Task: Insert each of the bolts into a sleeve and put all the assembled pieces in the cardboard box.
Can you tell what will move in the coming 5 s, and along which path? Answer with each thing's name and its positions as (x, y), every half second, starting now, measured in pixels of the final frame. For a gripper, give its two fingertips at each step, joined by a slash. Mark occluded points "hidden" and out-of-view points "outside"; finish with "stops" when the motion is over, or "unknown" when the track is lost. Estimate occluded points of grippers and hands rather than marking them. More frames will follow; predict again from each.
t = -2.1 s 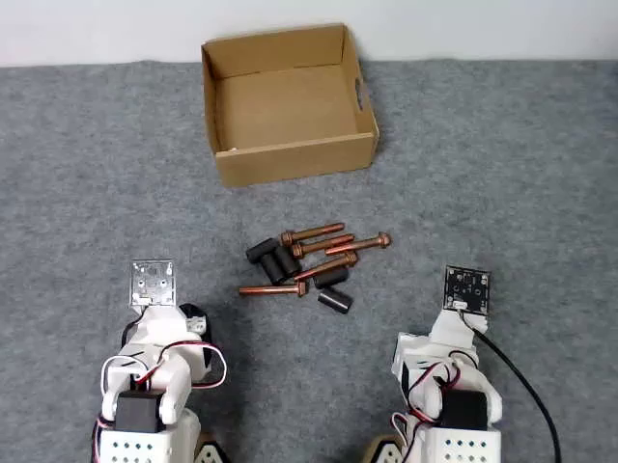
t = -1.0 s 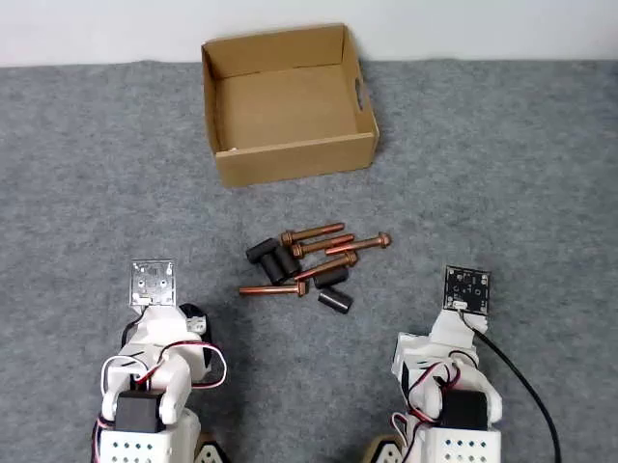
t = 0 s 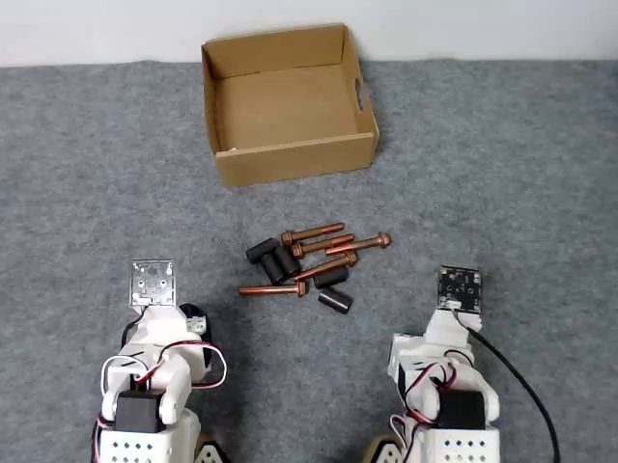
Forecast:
right gripper: (421, 342)/(430, 344) (417, 342)/(426, 343) (414, 325)/(423, 326) (412, 296)/(422, 297) (404, 263)/(420, 266) (373, 225)/(396, 232) (340, 263)/(368, 259) (329, 298)/(351, 278) (327, 314)/(342, 287) (335, 305)/(345, 286) (343, 292)/(359, 276)

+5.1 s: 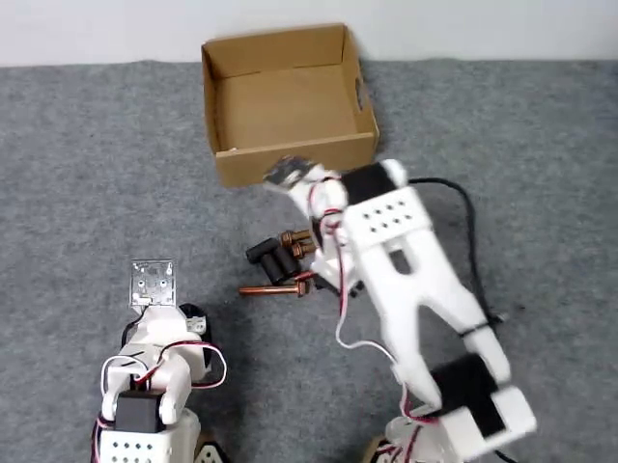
left gripper: (183, 307)/(192, 308) (183, 307)/(192, 308) (192, 305)/(200, 306) (203, 303)/(211, 305) (193, 262)/(201, 263) (261, 268)/(267, 275) (278, 276)/(276, 309) (283, 276)/(283, 303) (287, 278)/(288, 298) (288, 280)/(290, 294) (277, 272)/(281, 285)
right gripper: (345, 289)/(361, 274) (440, 241)/(463, 241) (452, 271)/(475, 277) (450, 311)/(473, 318) (437, 315)/(461, 323) (437, 314)/(462, 323) (443, 315)/(466, 326) stops

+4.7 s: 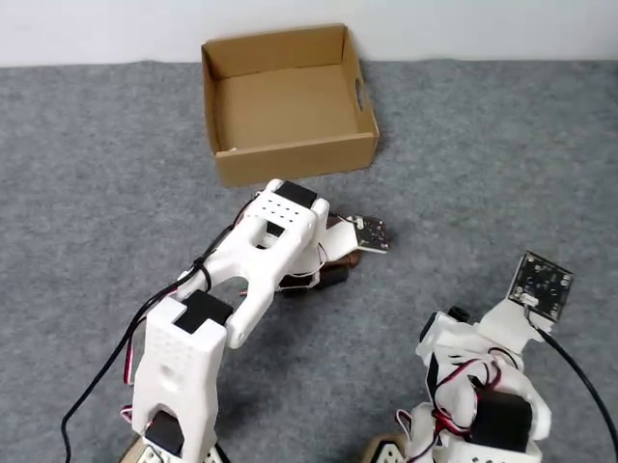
black sleeve: (456, 318) (461, 311) (421, 308) (370, 307) (331, 307) (308, 310) (297, 312) (299, 312) (302, 312) (305, 310) (330, 272)
copper bolt: (274, 289) hidden hidden hidden (250, 269) (266, 270) (279, 276) (287, 287) (295, 297) (303, 304) (331, 270)
left gripper: (288, 281)/(290, 293) (269, 267)/(276, 279) (256, 262)/(268, 274) (244, 259)/(261, 272) (240, 257)/(261, 270) (250, 257)/(272, 266) (260, 261)/(281, 269) (269, 272)/(290, 281) (273, 280)/(296, 293) (256, 278)/(296, 302) (215, 266)/(250, 282)
right gripper: (443, 315)/(466, 326) (445, 308)/(471, 321) (406, 309)/(432, 315) (357, 311)/(382, 309) (319, 314)/(342, 306) (297, 317)/(319, 306) (286, 319)/(308, 305) (287, 319)/(310, 303) (290, 319)/(312, 301) (294, 317)/(316, 299) (318, 275)/(344, 264)

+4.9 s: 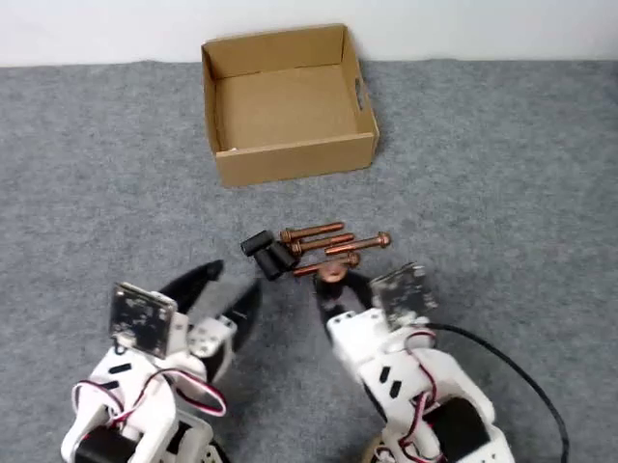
black sleeve: (330, 287) (327, 209) (322, 134) (311, 82) hidden hidden hidden hidden (335, 133) stops
copper bolt: (331, 286) (328, 208) (323, 134) (310, 92) (305, 129) hidden hidden hidden (332, 139) stops
left gripper: (220, 264)/(259, 282) (194, 274)/(216, 282) (174, 282)/(182, 282) stops
right gripper: (319, 290)/(345, 279) (315, 214)/(340, 207) (309, 139)/(334, 136) (297, 95)/(322, 91) (296, 130)/(319, 125) (305, 133)/(332, 126) (309, 158)/(340, 149) (290, 207)/(319, 194) (271, 257)/(298, 240) (270, 269)/(294, 250) (271, 268)/(292, 251)

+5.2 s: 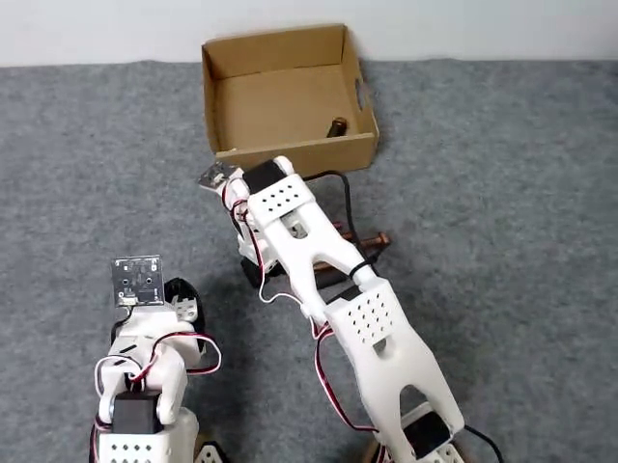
black sleeve: hidden hidden hidden hidden (455, 283) (458, 288) (462, 293) stops
left gripper: (174, 282)/(182, 282) (174, 281)/(182, 281) (174, 281)/(182, 281) (174, 280)/(182, 281) (184, 277)/(192, 279) (228, 265)/(236, 273) (271, 253)/(280, 266) (308, 244)/(317, 262) (323, 250)/(330, 268) (337, 257)/(343, 274) (332, 259)/(338, 273)
right gripper: (271, 268)/(291, 252) (289, 254)/(308, 242) (322, 243)/(343, 234) (408, 250)/(432, 248) (441, 284)/(467, 289) (443, 288)/(470, 296) (446, 293)/(473, 303) stops

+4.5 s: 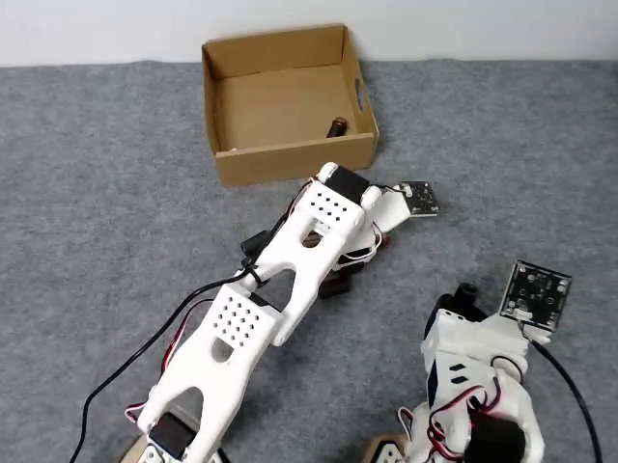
black sleeve: (464, 297) (461, 297) (457, 296) (397, 310) (338, 323) (314, 308) (313, 307) (313, 312) (315, 313) (368, 278) (391, 209)
copper bolt: (328, 267) hidden hidden hidden (295, 274) (278, 260) (295, 276) (314, 309) (318, 313) (368, 273) (390, 209)
left gripper: (337, 257)/(343, 274) (332, 259)/(338, 273) (326, 260)/(333, 273) (301, 254)/(315, 265) (276, 248)/(296, 257) (253, 239)/(276, 241) (271, 256)/(295, 261) (295, 291)/(316, 302) (275, 287)/(326, 319) (234, 271)/(242, 275) (200, 269)/(208, 272)
right gripper: (448, 297)/(476, 309) (444, 297)/(473, 308) (440, 297)/(469, 307) (383, 314)/(410, 315) (325, 331)/(351, 323) (302, 317)/(327, 305) (301, 316)/(326, 303) (302, 321)/(325, 306) (303, 322)/(327, 306) (354, 280)/(381, 273) (375, 211)/(404, 216)

